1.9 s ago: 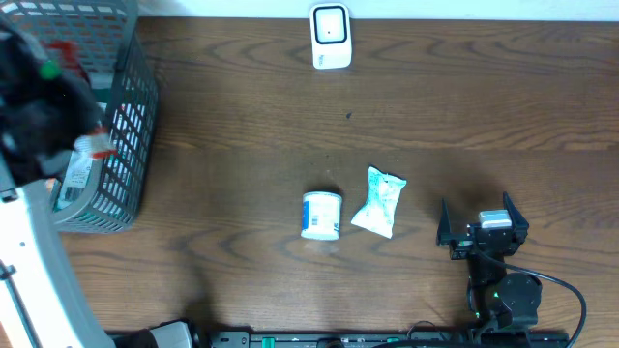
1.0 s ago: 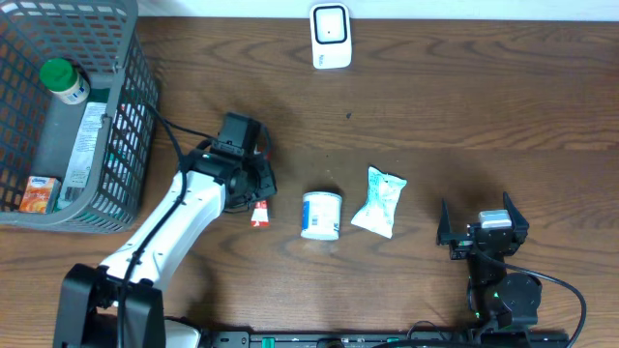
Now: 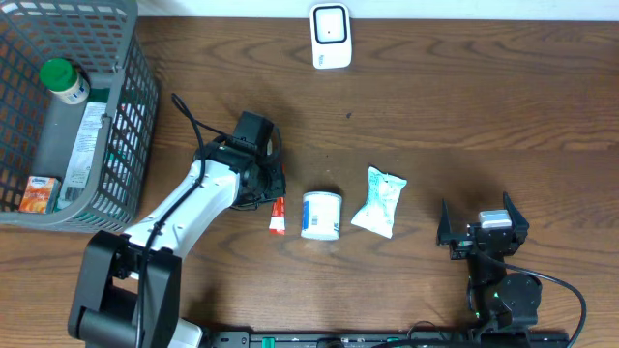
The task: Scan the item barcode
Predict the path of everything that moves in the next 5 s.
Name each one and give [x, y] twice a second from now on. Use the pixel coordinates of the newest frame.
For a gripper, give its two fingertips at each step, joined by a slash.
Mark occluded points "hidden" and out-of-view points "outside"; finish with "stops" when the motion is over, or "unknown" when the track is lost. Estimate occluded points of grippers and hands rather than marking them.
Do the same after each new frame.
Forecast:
red stick sachet: [279, 198] [279, 198] [279, 198] [281, 198] [291, 198] stops
robot's left gripper: [273, 194]/[274, 194] [276, 203]/[278, 203] [273, 180]/[275, 180] [266, 202]/[267, 202] [280, 199]/[282, 199] [282, 193]/[284, 192] [270, 190]/[272, 189] [221, 139]/[227, 139] [99, 109]/[129, 94] [2, 120]/[33, 91] [31, 148]/[59, 122]

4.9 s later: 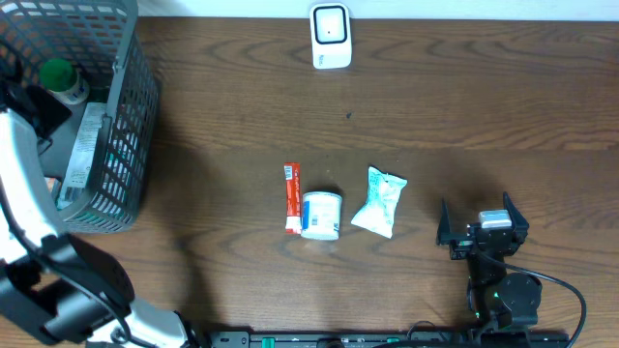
green 3M package: [86, 151] [86, 151] [86, 151] [86, 151] [88, 151] [92, 149] [97, 148] [97, 135] [60, 83] [62, 75] [189, 115]
small orange pack: [40, 194] hidden [40, 194] [40, 194] [40, 194] [40, 194] [42, 194] [52, 194] [54, 194] [54, 194] hidden
robot's left gripper: [24, 145]/[53, 118] [56, 144]/[96, 116] [78, 161]/[117, 140] [75, 157]/[115, 136] [68, 151]/[110, 133] [91, 163]/[127, 144] [113, 156]/[130, 144] [121, 140]/[122, 139] [42, 93]/[43, 92] [4, 63]/[6, 61] [179, 120]/[181, 119]

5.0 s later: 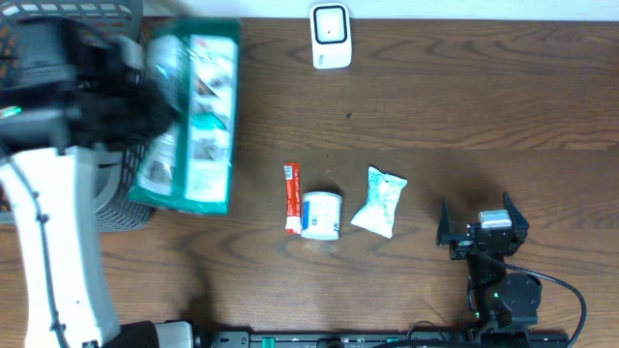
red stick sachet: [293, 198] [293, 198] [293, 198] [302, 198] stops
green 3M package: [189, 115] [253, 172] [256, 181] [260, 180] stops
small orange pack: hidden [54, 194] [54, 194] [54, 194] hidden [54, 194] [54, 194] hidden hidden hidden [75, 167]
robot's left gripper: [179, 120]/[181, 119] [242, 167]/[244, 167] [243, 177]/[247, 175] [227, 171]/[256, 161] [152, 109]/[187, 93] [44, 124]/[74, 97] [39, 170]/[67, 146] [44, 184]/[72, 164] [56, 197]/[83, 178] [79, 180]/[101, 160] [64, 146]/[91, 123]

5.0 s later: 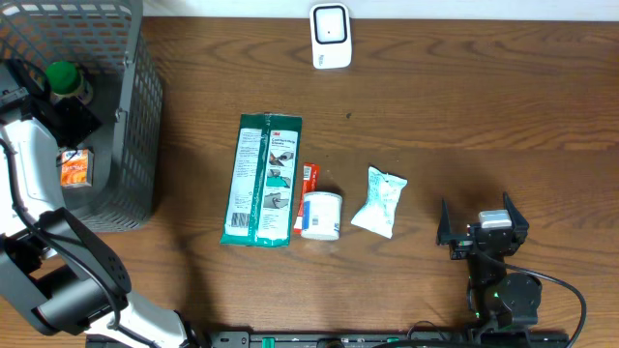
robot's left gripper: [64, 146]/[91, 123] [57, 172]/[91, 148] [67, 181]/[93, 161] [69, 166]/[78, 159] outside/[8, 103] [147, 111]/[156, 108] [253, 102]/[261, 103] [335, 128]/[342, 132] [331, 135]/[342, 142] [327, 135]/[342, 146] [299, 129]/[318, 138]

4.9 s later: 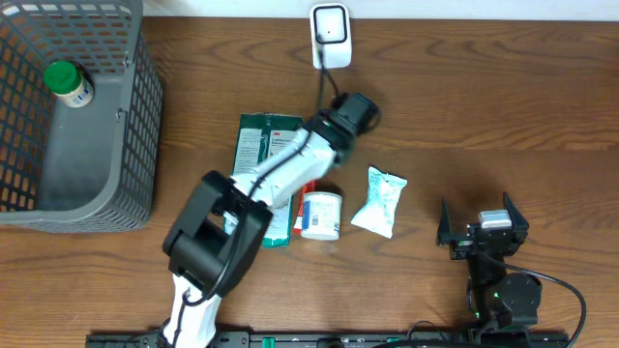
robot's left gripper: [308, 134]/[326, 144] [207, 25]/[240, 23] [15, 44]/[46, 18] [39, 76]/[70, 53] [47, 87]/[77, 67] [47, 91]/[78, 71] [47, 93]/[78, 73] [58, 96]/[79, 82] [41, 89]/[65, 73] outside/[24, 54] [153, 120]/[189, 109]

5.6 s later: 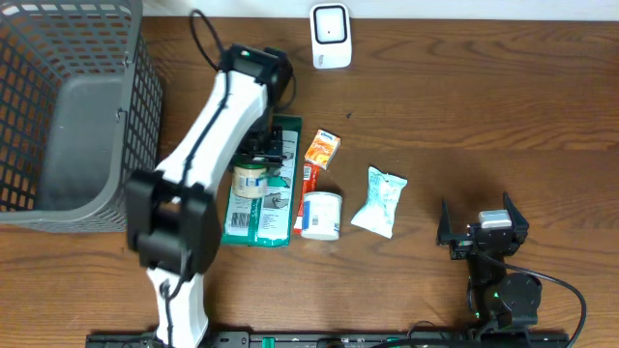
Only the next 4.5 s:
jar with green lid: [251, 176] [261, 180] [271, 184] [280, 183] [289, 178] stops
robot's left gripper: [235, 170]/[264, 171] [254, 181]/[281, 182] [263, 182]/[291, 185] [260, 181]/[298, 185] [264, 176]/[302, 180] [260, 157]/[300, 159] [124, 83]/[169, 60] [32, 104]/[75, 66] stops

